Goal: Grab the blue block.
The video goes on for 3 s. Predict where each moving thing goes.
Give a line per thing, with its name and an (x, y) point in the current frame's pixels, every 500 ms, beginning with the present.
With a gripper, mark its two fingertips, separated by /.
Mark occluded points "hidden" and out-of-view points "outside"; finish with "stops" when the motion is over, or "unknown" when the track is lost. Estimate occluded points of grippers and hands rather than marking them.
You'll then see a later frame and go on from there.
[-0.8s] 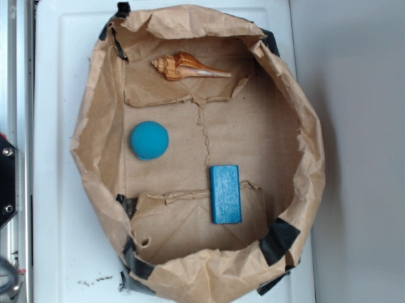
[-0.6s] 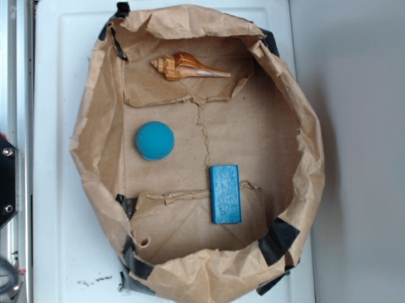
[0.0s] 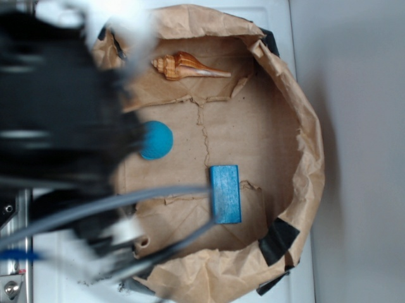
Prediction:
blue rectangular block: (225, 194) (225, 194) (225, 194) (224, 195) (218, 200) (210, 202) (192, 194)
black robot gripper: (130, 243)/(54, 164) (257, 204)/(175, 126) (258, 201)/(177, 129) (256, 208)/(187, 151) (256, 205)/(190, 155) (254, 202)/(190, 156) (242, 195)/(176, 148)

